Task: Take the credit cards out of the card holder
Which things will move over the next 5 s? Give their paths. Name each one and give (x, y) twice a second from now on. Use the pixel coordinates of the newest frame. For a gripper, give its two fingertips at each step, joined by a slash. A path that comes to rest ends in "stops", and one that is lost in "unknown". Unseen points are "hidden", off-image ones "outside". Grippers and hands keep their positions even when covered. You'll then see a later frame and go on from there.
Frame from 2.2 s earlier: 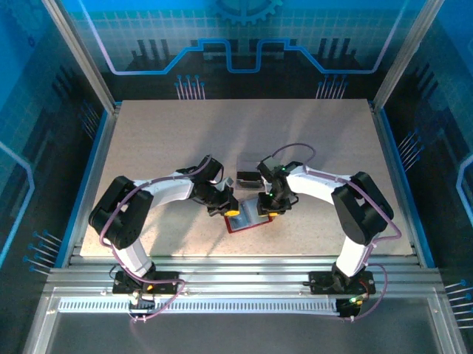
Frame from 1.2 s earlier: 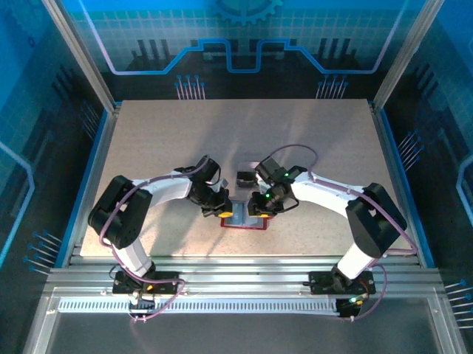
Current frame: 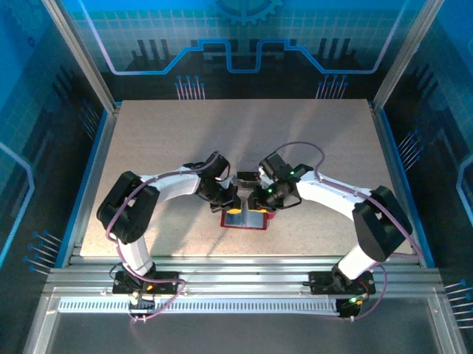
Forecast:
robot's left gripper: (240, 211)/(240, 211) (234, 212)/(234, 212) (230, 215)/(230, 215) stops
robot's right gripper: (250, 209)/(256, 210) (239, 208)/(243, 210) (239, 210)/(243, 212) (240, 212)/(244, 214) (242, 213)/(247, 214) (241, 212)/(245, 214) (242, 214)/(246, 215) stops

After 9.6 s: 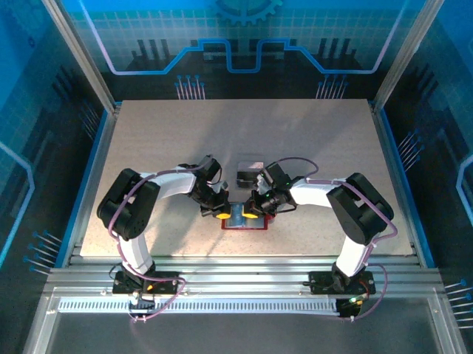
blue credit card: (237, 215) (243, 216) (251, 217) (253, 202) (254, 182) (255, 162) (249, 153) (252, 158) stops
robot's left gripper: (229, 217)/(229, 217) (229, 217)/(229, 217) (228, 217)/(228, 217) (228, 216)/(228, 215) (222, 200)/(225, 199) (213, 199)/(216, 197) (211, 197)/(214, 195) stops
robot's right gripper: (244, 214)/(244, 214) (250, 215)/(250, 215) (256, 215)/(256, 216) (259, 202)/(259, 202) (264, 188)/(264, 188) (258, 162)/(258, 162) (252, 152)/(252, 152) (254, 157)/(254, 157) (254, 155)/(254, 152) (254, 163)/(255, 154) (253, 162)/(255, 152)

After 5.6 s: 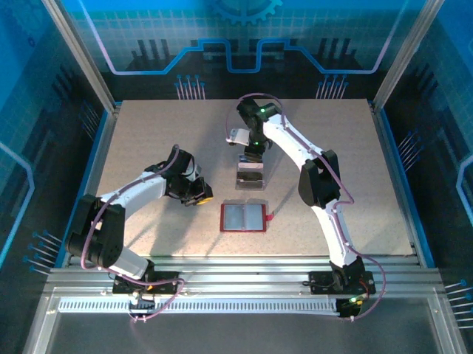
robot's left gripper: (209, 199)/(212, 198) (210, 200)/(212, 198) (210, 199)/(213, 198) (216, 200)/(217, 199) (223, 213)/(223, 213) (221, 220)/(221, 220) stops
robot's right gripper: (252, 158)/(255, 148) (255, 152)/(258, 141) (255, 150)/(259, 139) (243, 164)/(249, 156) (232, 199)/(238, 197) (228, 212)/(231, 212) (228, 219)/(231, 220) (228, 222)/(232, 222) (231, 222)/(239, 222) (236, 223)/(246, 221) (238, 220)/(252, 217)

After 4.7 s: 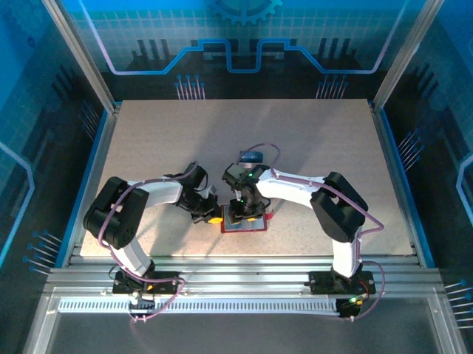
robot's left gripper: (221, 220)/(221, 220) (221, 221)/(221, 221) (221, 221)/(221, 221) (230, 212)/(230, 212) (244, 218)/(244, 218) (244, 216)/(244, 216) (234, 217)/(234, 217) (230, 222)/(230, 222) stops
robot's right gripper: (236, 222)/(249, 220) (240, 220)/(254, 217) (243, 220)/(256, 217) (248, 221)/(261, 219) (252, 222)/(265, 220) (249, 220)/(258, 220) (239, 215)/(243, 216) stops

